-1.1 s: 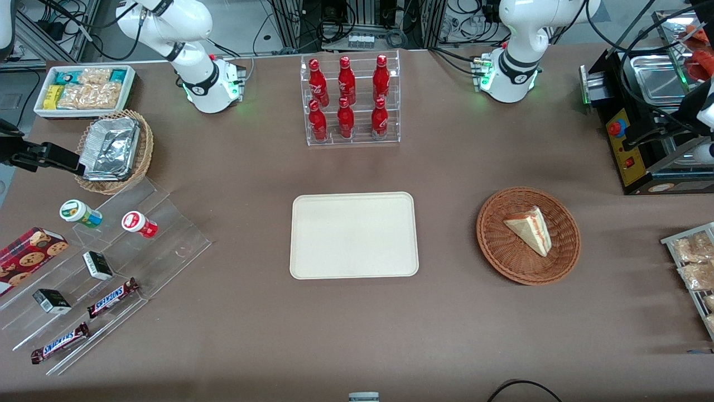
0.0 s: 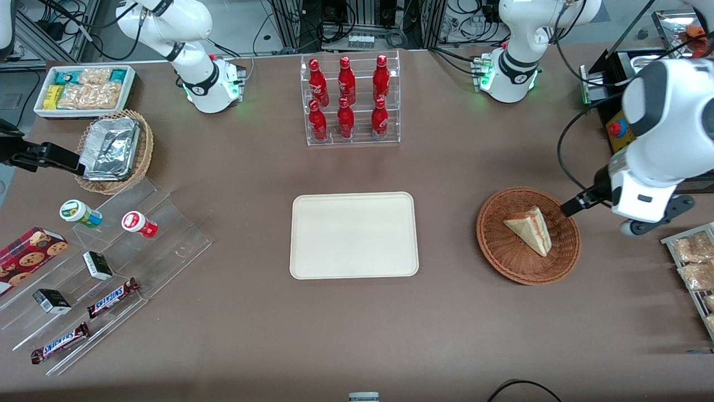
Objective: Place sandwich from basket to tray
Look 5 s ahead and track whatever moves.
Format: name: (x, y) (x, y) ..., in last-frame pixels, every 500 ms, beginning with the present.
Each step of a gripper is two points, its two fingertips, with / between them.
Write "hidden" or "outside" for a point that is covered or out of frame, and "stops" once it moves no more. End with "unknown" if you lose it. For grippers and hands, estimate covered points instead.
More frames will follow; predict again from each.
triangular wrapped sandwich: (531, 230) (531, 230) (531, 231) (531, 232) (533, 233) (534, 234) (515, 217) (437, 216) (401, 224) (365, 231) (348, 234)
gripper: (565, 212)/(598, 194) (543, 226)/(564, 205) (527, 219)/(547, 200) (523, 221)/(543, 202) (523, 224)/(538, 209) (531, 223)/(537, 217) (514, 199)/(520, 196) (430, 191)/(436, 189) (369, 198)/(374, 197) (344, 210)/(349, 209) (345, 218)/(350, 217)

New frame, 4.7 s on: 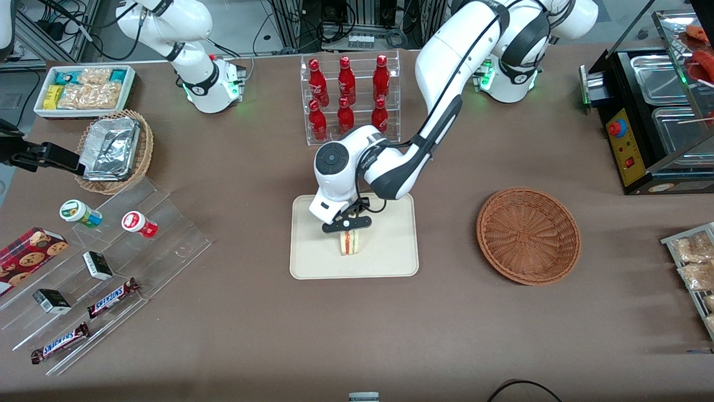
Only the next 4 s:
gripper: (346, 217)/(351, 217) (342, 217)/(350, 216) (331, 216)/(361, 209) (385, 191)/(421, 171) (491, 147)/(533, 126) (586, 139)/(631, 123) (645, 129)/(695, 121) (654, 128)/(706, 122) (652, 123)/(704, 118)

